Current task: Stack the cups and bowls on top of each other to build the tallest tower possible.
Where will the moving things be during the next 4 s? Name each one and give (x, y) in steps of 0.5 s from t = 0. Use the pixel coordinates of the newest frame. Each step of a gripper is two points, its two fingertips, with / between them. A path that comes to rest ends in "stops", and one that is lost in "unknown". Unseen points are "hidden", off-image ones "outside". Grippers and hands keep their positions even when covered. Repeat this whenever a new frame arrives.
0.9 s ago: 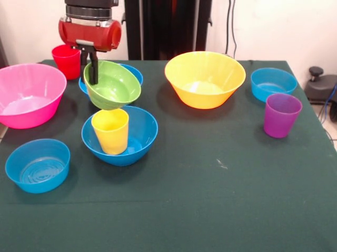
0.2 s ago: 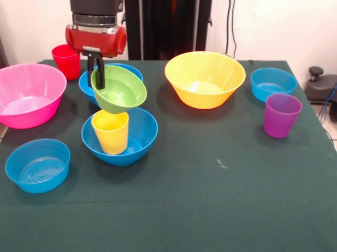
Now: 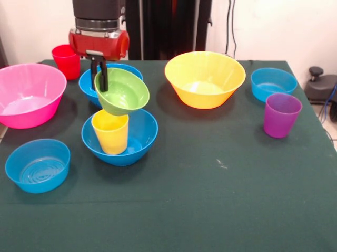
green bowl: (122, 91) (124, 94) (124, 96) (119, 95) (116, 95) (115, 96) (113, 101) (116, 108) (116, 112)
gripper: (102, 91)/(102, 91) (107, 95)/(107, 95) (105, 96)/(105, 96) (100, 95)/(100, 95) (97, 94)/(97, 94) (96, 95)/(96, 95) (94, 101)/(94, 101) (98, 109)/(98, 109) (99, 113)/(99, 113)

